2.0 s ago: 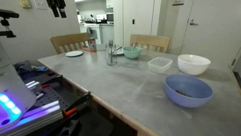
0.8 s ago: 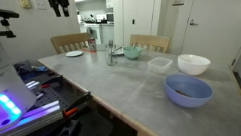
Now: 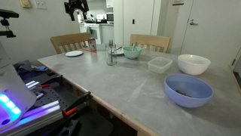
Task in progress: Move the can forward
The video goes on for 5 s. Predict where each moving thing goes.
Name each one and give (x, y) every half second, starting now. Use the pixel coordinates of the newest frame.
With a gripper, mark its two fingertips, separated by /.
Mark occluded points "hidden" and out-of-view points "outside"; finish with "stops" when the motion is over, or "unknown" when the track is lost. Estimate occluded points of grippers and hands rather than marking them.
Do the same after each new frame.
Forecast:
gripper: (86, 20)/(74, 21) (90, 26)/(79, 27) (92, 32)/(80, 32) (92, 35)/(81, 36) (92, 35)/(81, 36) (95, 37)/(85, 38) (94, 38)/(86, 40) (93, 38)/(85, 39) (96, 37)/(88, 38) (95, 38)/(87, 40) (94, 39)/(89, 40)

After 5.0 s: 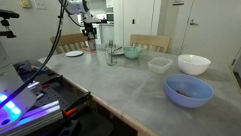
silver and red soda can: (92, 44) (95, 42) (99, 41) (100, 42) (95, 47) (89, 51) (83, 54) (78, 53) (77, 50) (78, 51) (79, 51)
orange plastic knife: (89, 51) (89, 51) (89, 51) (88, 51) (87, 51) (84, 52) stops
gripper: (94, 39)/(89, 40) (97, 38)/(91, 39) (103, 34)/(97, 36) (103, 37)/(96, 37) (99, 42)/(92, 43) (94, 45)/(86, 45) (87, 48)/(78, 49) (82, 46)/(73, 47) (80, 43)/(72, 44) (82, 44)/(75, 45) (83, 44)/(75, 45)

